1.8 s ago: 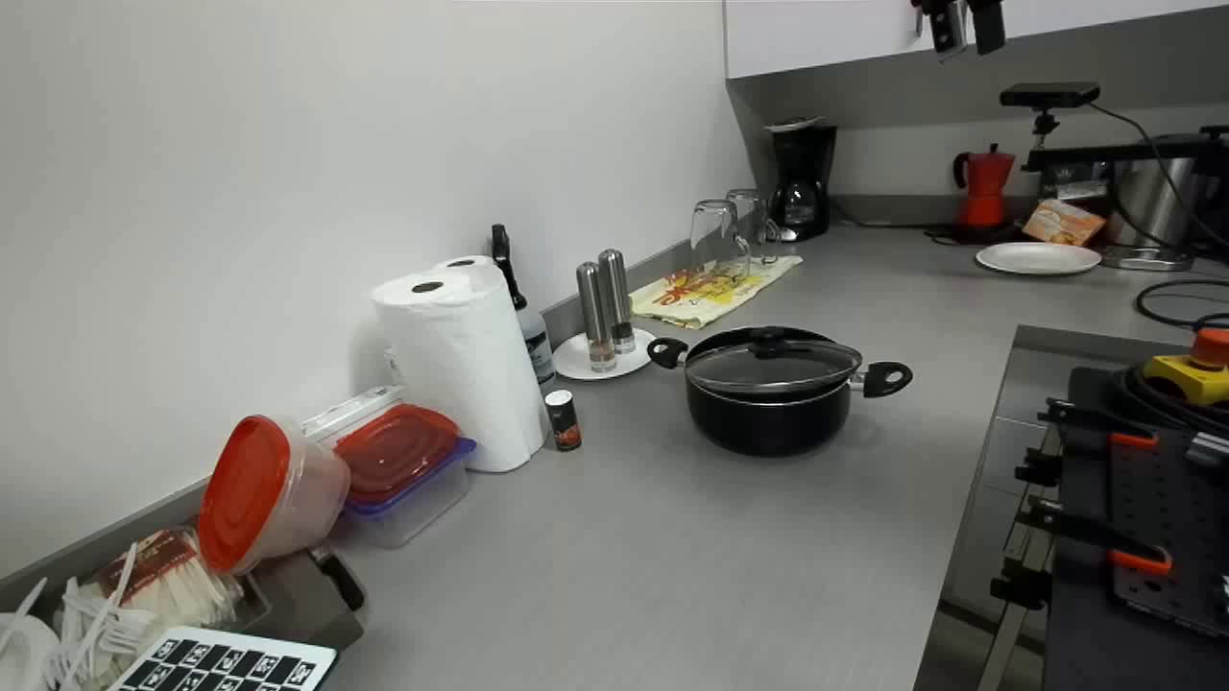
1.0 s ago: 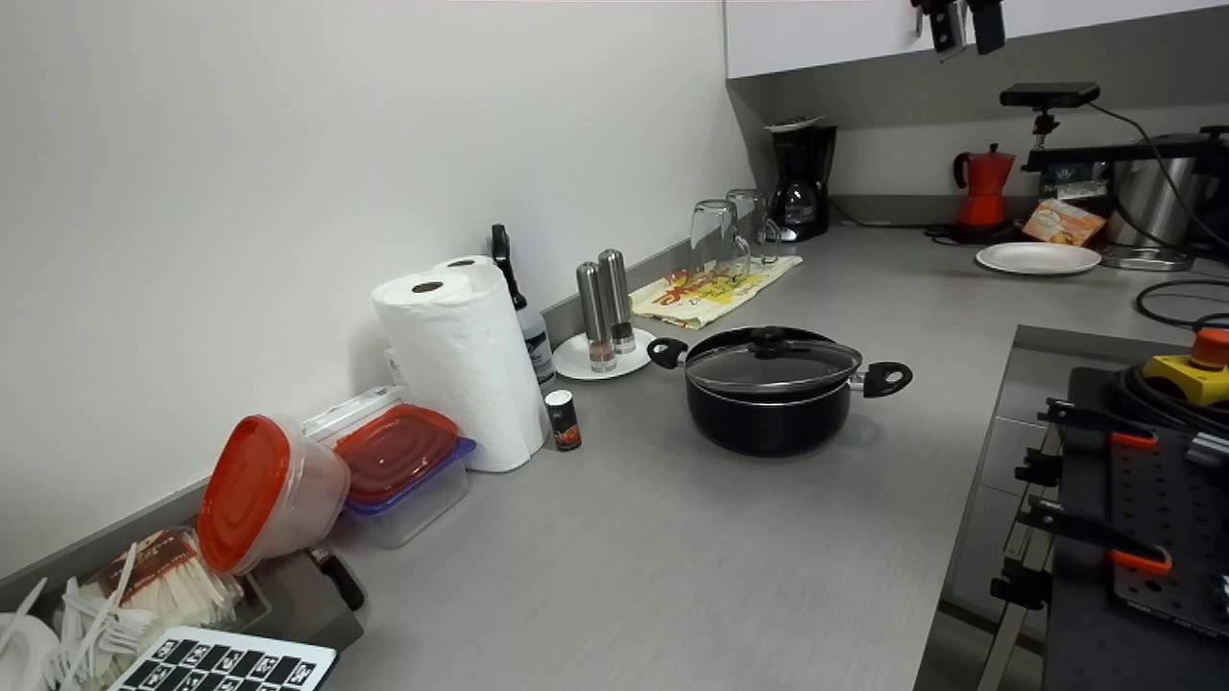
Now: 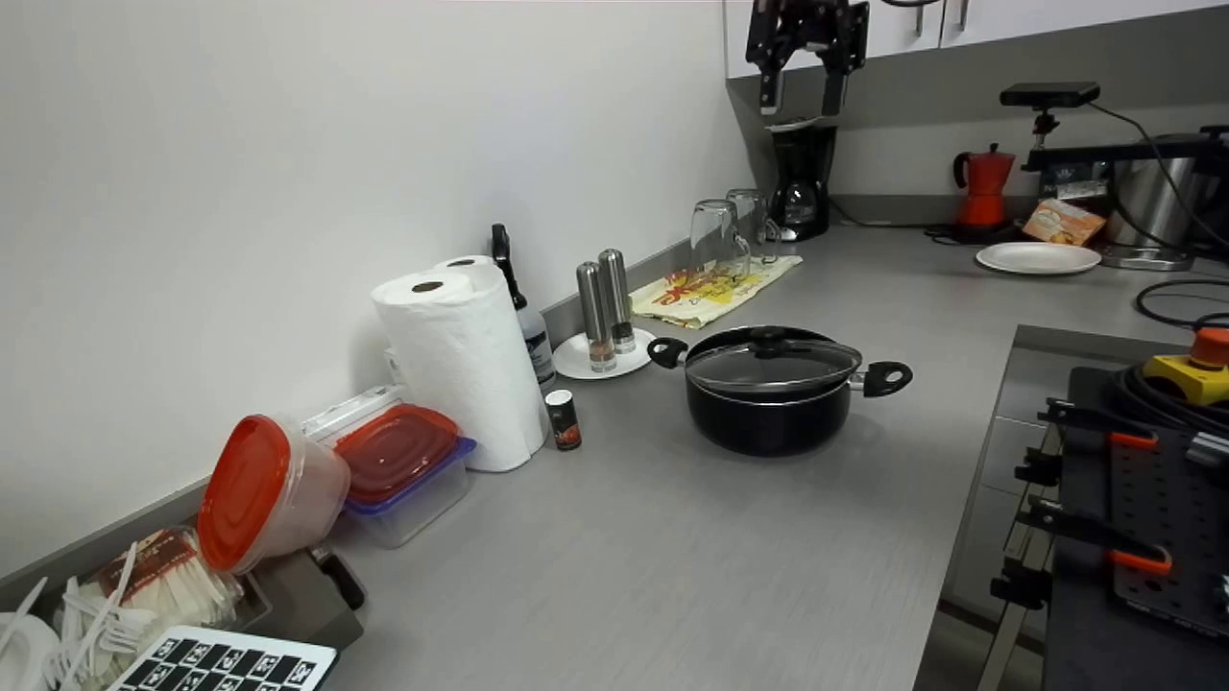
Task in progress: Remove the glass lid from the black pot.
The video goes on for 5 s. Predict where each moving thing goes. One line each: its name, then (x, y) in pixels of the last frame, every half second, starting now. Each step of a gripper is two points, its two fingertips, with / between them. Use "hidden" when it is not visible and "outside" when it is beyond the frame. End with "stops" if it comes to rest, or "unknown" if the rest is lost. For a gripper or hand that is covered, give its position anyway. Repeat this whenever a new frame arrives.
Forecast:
gripper: (829, 116)/(773, 117) (811, 176)/(754, 181) (809, 169)/(751, 174) (773, 189)/(716, 192) (791, 235)/(737, 249) (821, 265)/(768, 284) (806, 294)/(752, 315) (793, 308)/(739, 327) (778, 315)/(726, 332) (788, 309)/(736, 328) (800, 307)/(747, 329)

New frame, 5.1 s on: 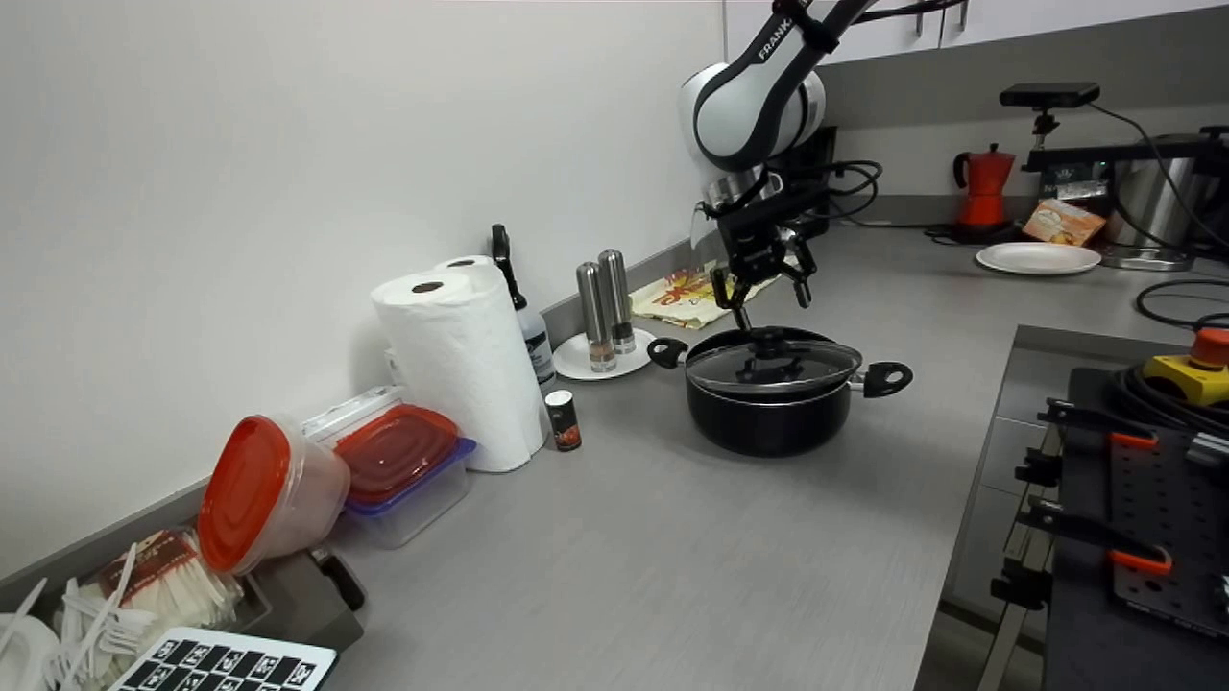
glass lid with black knob: (772, 363) (772, 363) (773, 363) (778, 363) (778, 363) (758, 352) (730, 356) (678, 400) (660, 466) (698, 540) (707, 595)
gripper: (803, 308)/(750, 331) (805, 311)/(752, 334) (807, 320)/(754, 344) (793, 334)/(765, 346) (792, 334)/(765, 345) (775, 322)/(747, 333) (749, 322)/(721, 333) (697, 354)/(668, 367) (678, 418)/(654, 441) (715, 486)/(702, 517) (722, 536)/(714, 575)

